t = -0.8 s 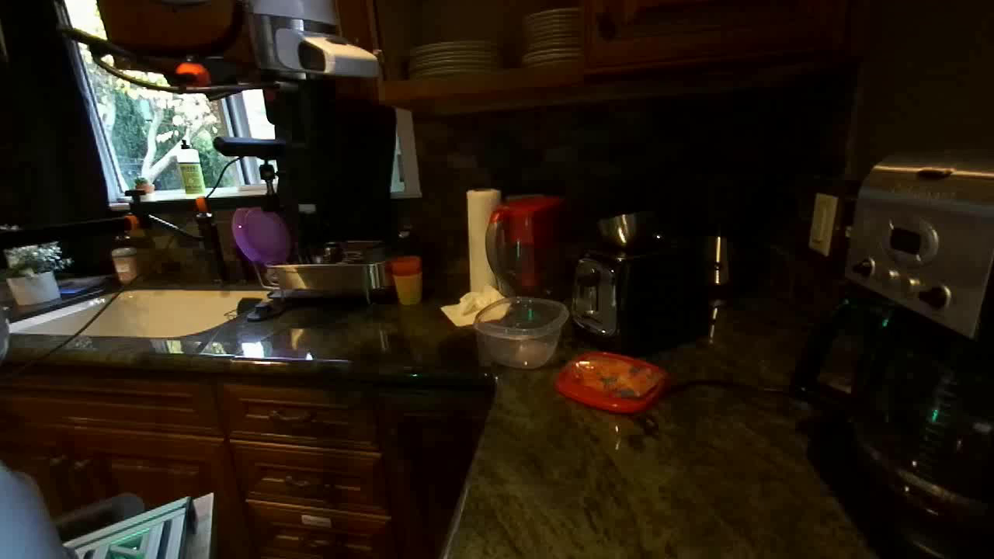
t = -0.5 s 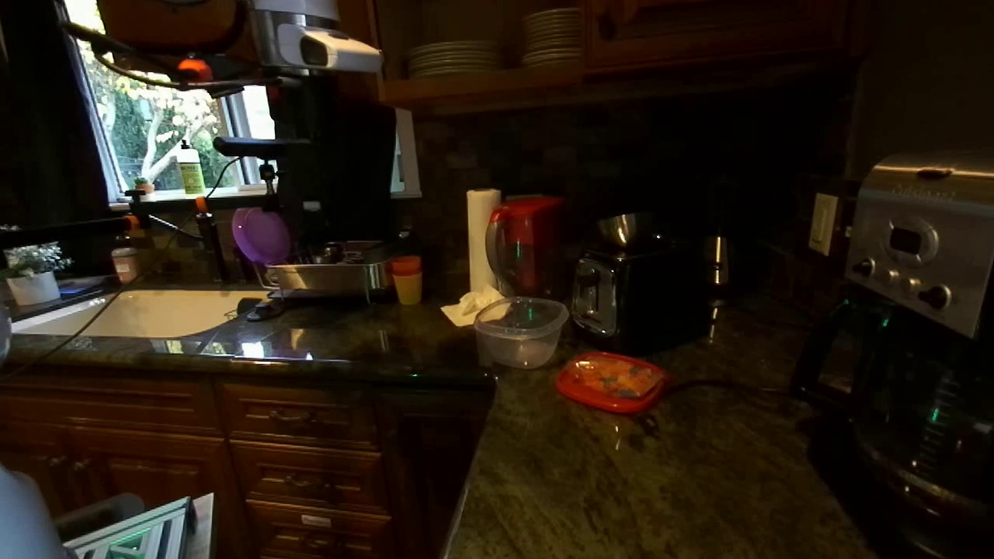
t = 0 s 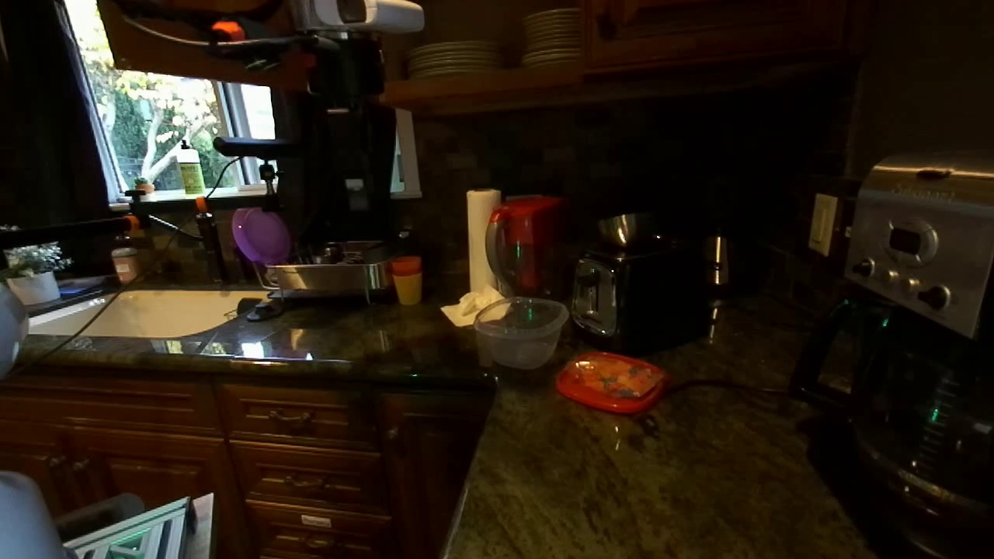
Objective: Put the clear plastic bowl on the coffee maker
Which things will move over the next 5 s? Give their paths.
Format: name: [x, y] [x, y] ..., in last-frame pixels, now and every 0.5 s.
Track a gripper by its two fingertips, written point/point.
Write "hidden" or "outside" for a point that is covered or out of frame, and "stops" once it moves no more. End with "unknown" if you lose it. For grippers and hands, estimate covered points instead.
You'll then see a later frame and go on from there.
clear plastic bowl: [520, 332] [520, 332] [520, 332] [520, 332] [520, 332] [520, 332] [520, 332] [522, 330] [523, 288] [531, 275] [543, 263]
gripper: [362, 211]/[366, 192] [422, 238]/[430, 211] [467, 316]/[483, 281] [476, 325]/[496, 290] [486, 337]/[507, 302] [490, 351]/[515, 318] [484, 344]/[506, 314] [502, 344]/[510, 331] [513, 299]/[514, 297] [506, 288]/[508, 286] [501, 285]/[503, 282]

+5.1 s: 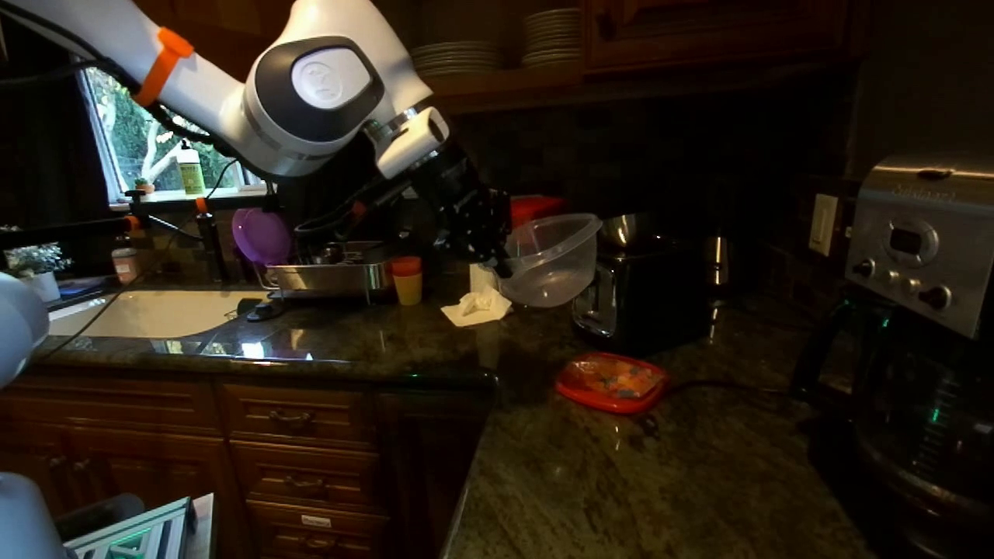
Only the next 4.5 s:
clear plastic bowl: [545, 261] [638, 168] [730, 76] [842, 6] hidden hidden hidden [973, 25] [977, 27] [981, 29]
gripper: [508, 276]/[510, 273] [596, 152]/[599, 149] [633, 106]/[636, 102] outside outside outside outside outside outside outside

